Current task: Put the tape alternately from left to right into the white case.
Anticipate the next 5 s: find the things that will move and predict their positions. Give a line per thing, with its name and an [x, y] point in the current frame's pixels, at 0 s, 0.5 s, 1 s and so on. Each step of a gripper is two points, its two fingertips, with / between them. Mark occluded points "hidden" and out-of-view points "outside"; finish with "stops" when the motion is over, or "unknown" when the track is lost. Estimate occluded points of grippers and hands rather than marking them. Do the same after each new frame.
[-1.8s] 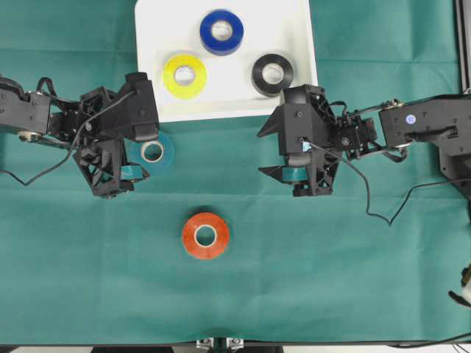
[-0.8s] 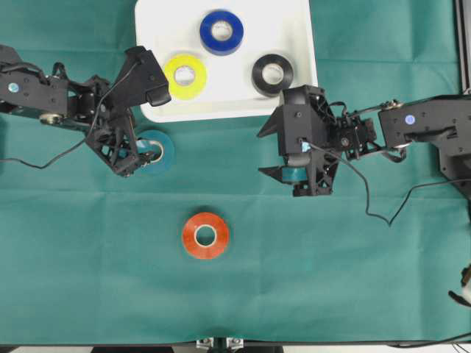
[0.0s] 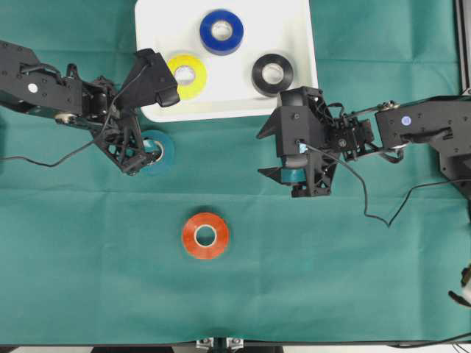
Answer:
teal tape roll: [152, 152] [151, 151] [150, 151] [147, 157] [146, 162] [153, 135] [166, 83] [176, 44] [176, 30] [175, 33] [176, 35]
robot's left gripper: [138, 122]/[155, 156] [139, 123]/[156, 155] [146, 137]/[147, 140] [146, 144]/[147, 147] [143, 151]/[144, 154] [150, 126]/[151, 128] [162, 69]/[163, 71] [177, 29]/[179, 31] [173, 16]/[174, 19] [171, 9]/[178, 26] outside/[183, 37]

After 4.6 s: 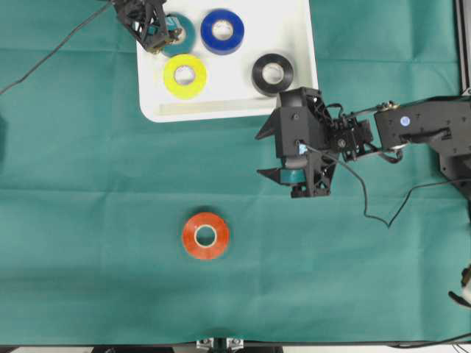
robot's left gripper: [168, 2]/[182, 34] outside/[183, 37] [176, 24]/[187, 65] [180, 75]/[184, 118] [175, 103]/[174, 146] stops
robot's right gripper: [260, 175]/[260, 135] [260, 174]/[260, 135] [260, 174]/[260, 135] [260, 174]/[260, 135] [260, 175]/[260, 135] [277, 174]/[278, 136] [299, 171]/[302, 133] [308, 161]/[314, 125] [308, 162]/[315, 127] [307, 158]/[312, 133] [305, 149]/[308, 135]

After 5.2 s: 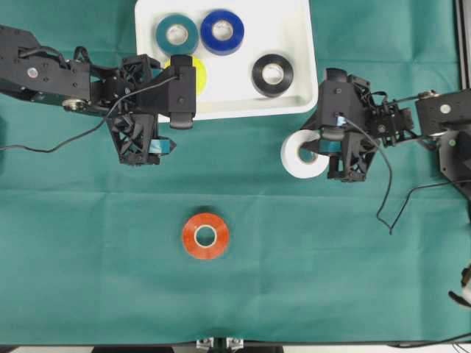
white tape roll: [305, 154] [296, 140] [285, 115] [275, 59] [271, 31] stops
robot's right gripper: [303, 146]/[306, 132] [301, 143]/[303, 129] [283, 106]/[286, 92] [273, 45]/[278, 33] [270, 20]/[277, 8] [271, 20]/[278, 8] [268, 32]/outside [267, 31]/outside [265, 59]/[280, 23] [269, 108]/[276, 68] [279, 140]/[281, 98]

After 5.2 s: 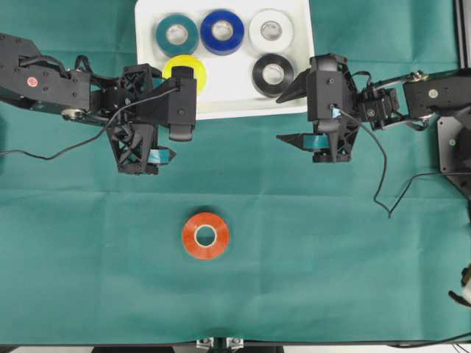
red tape roll: [205, 235] [205, 235] [205, 235] [205, 235] [205, 235] [205, 235] [204, 235] [203, 234] [200, 233] [202, 206] [210, 145]
robot's left gripper: [178, 114]/[175, 157] [177, 153]/[175, 196] [190, 185]/[194, 228] [194, 191]/[207, 230] [197, 200]/[211, 238] [194, 201]/[208, 239] [198, 212]/[203, 226] [200, 219]/[201, 222] [197, 217]/[199, 221] [195, 213]/[196, 216] [208, 149]/[209, 152]
robot's right gripper: [280, 141]/[282, 99] [281, 141]/[283, 100] [287, 143]/[289, 102] [291, 144]/[293, 104] [295, 146]/[297, 105] stops

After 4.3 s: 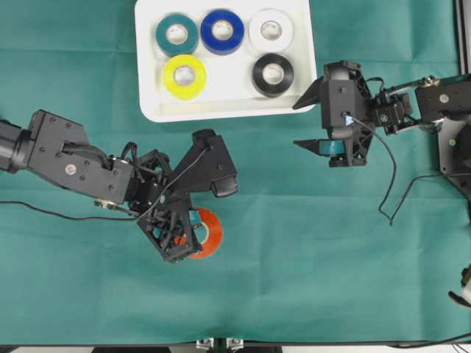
red tape roll: [198, 232] [206, 172] [214, 111] [221, 86] [226, 83] [232, 81] stops
robot's left gripper: [194, 216]/[196, 219] [202, 185]/[203, 188] [209, 101]/[210, 104] [226, 63]/[227, 66] [229, 61]/[230, 64] [224, 46]/[236, 77] [228, 53]/[238, 82] [220, 105]/[224, 137] [209, 147]/[208, 180] [192, 140]/[192, 173] [177, 132]/[177, 166]
robot's right gripper: [297, 146]/[298, 106] [298, 146]/[299, 106] [299, 146]/[300, 106] [298, 147]/[299, 107] [298, 148]/[299, 107] [298, 147]/[299, 107] [298, 147]/[299, 107] [298, 148]/[299, 107] [298, 148]/[298, 107] [306, 145]/[308, 103] [333, 141]/[333, 97]

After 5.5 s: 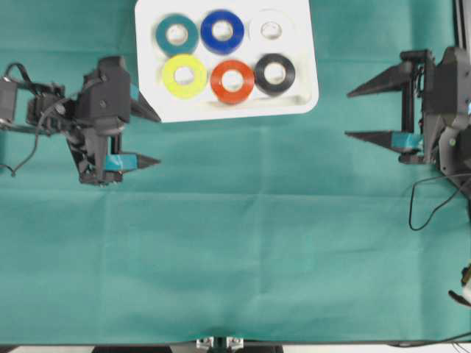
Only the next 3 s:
robot's left gripper: [160, 125]/[159, 159] [136, 118]/[134, 153] [117, 112]/[115, 148] [93, 103]/[91, 140] [77, 100]/[75, 137] [72, 100]/[70, 137] [71, 100]/[70, 136]
robot's right gripper: [351, 138]/[353, 94] [357, 135]/[359, 91] [359, 136]/[362, 93] [368, 134]/[371, 91] stops

